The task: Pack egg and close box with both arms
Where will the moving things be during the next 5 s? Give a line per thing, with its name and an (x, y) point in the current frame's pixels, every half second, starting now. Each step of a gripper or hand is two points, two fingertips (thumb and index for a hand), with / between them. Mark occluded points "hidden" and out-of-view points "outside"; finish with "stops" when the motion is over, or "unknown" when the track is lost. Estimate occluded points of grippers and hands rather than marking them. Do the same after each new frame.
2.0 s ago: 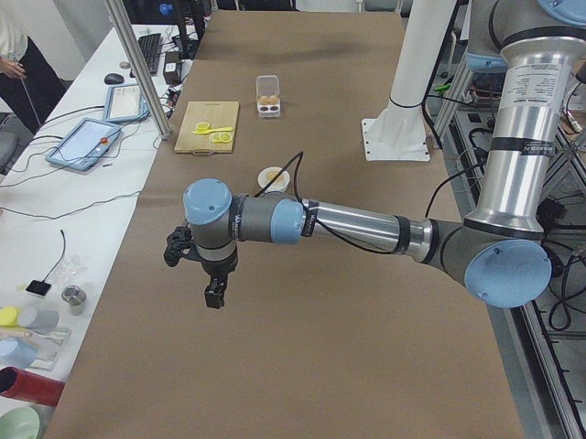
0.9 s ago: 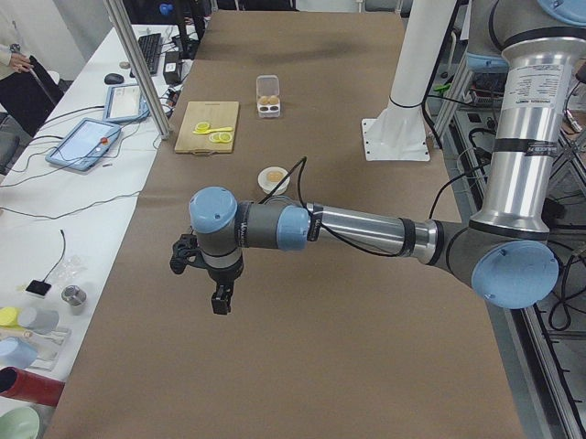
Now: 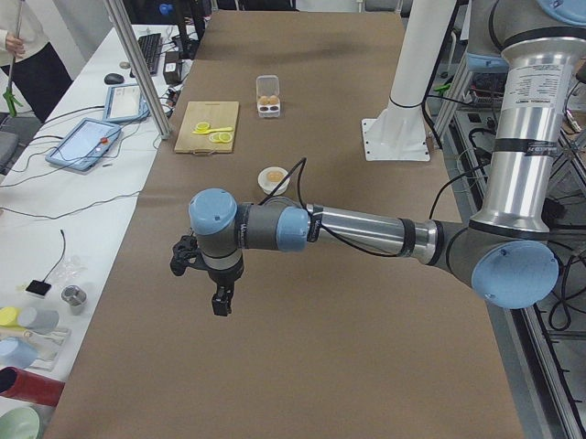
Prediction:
human hand on the left: (22, 43)/(24, 51) (21, 45)/(23, 53) (20, 48)/(21, 55) (18, 50)/(20, 56) (17, 55)/(19, 62) (17, 61)/(17, 68) (16, 66)/(16, 73) (17, 62)/(20, 69) (17, 60)/(21, 68) (13, 61)/(14, 71) (11, 63)/(12, 71)
robot's left gripper: (227, 311)/(237, 278) (227, 312)/(237, 279) (226, 310)/(236, 278) (215, 292)/(227, 262) (191, 258)/(207, 233) (212, 212)/(221, 190) (241, 185)/(243, 164) (260, 177)/(262, 158) (267, 177)/(270, 162) (268, 183)/(270, 169) (271, 184)/(274, 170)

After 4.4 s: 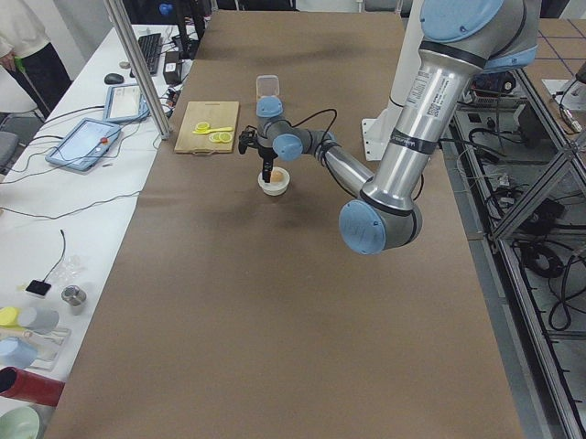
robot's left gripper: (268, 182)/(270, 168) (270, 184)/(273, 170) (273, 184)/(276, 170) (273, 184)/(275, 170) (274, 184)/(277, 171) (277, 184)/(280, 171) (278, 185)/(281, 172) (278, 185)/(281, 173) (279, 184)/(281, 175) (279, 183)/(281, 175) (271, 175)/(273, 167)

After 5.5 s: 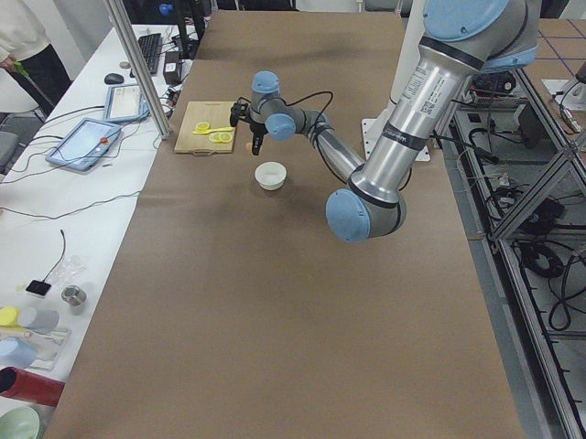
brown egg: (253, 146) (256, 123) (260, 105) (264, 100) (268, 95) (267, 95) (265, 96) (265, 97) (266, 97) (265, 102) (264, 106)
robot's left gripper: (257, 156)/(259, 146) (252, 132)/(253, 123) (266, 108)/(267, 99) (272, 101)/(272, 92) (271, 102)/(272, 94) (270, 103)/(270, 95) (268, 104)/(269, 96) (268, 103)/(269, 95) (269, 104)/(270, 95) (270, 105)/(270, 96) (271, 106)/(272, 91)

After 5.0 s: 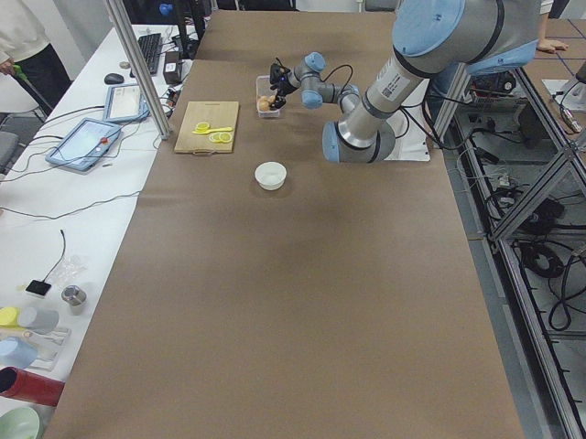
robot's left gripper: (271, 107)/(272, 91) (267, 103)/(269, 86) (255, 105)/(257, 88) (248, 118)/(250, 100) (241, 130)/(245, 111) (233, 139)/(237, 118) (231, 141)/(236, 120) stops
robot's right gripper: (289, 1)/outside (289, 1)/outside outside (283, 3)/outside (276, 16)/(276, 11) (269, 44)/(269, 41) (267, 62)/(267, 62) (267, 69)/(267, 69) (267, 74)/(267, 74) (268, 80)/(268, 80) (269, 89)/(269, 89)

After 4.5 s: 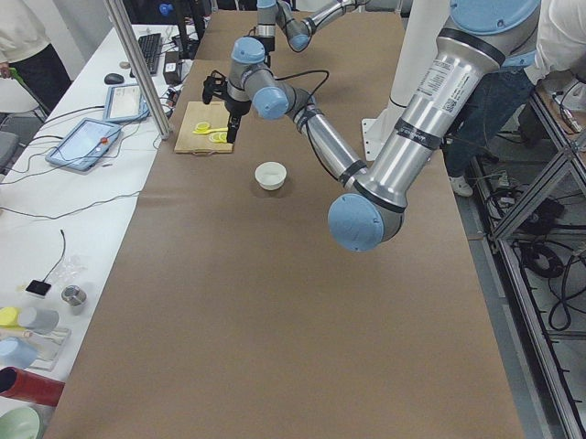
robot's left gripper: (230, 143)/(234, 123) (229, 143)/(233, 122) (227, 143)/(231, 122) (228, 146)/(232, 125) (229, 146)/(233, 126) (216, 174)/(223, 153) (207, 232)/(216, 209) (214, 281)/(226, 253) (217, 300)/(225, 270) (218, 321)/(224, 290) (224, 321)/(228, 289)
robot's right gripper: (268, 80)/(268, 80) (270, 90)/(270, 90) (271, 97)/(271, 97) (263, 75)/(263, 75) (255, 47)/(257, 45) (262, 27)/(262, 19) (278, 19)/(276, 11) (291, 14)/(290, 7) (291, 9)/(291, 3) (280, 8)/(280, 2) (279, 8)/(279, 2)

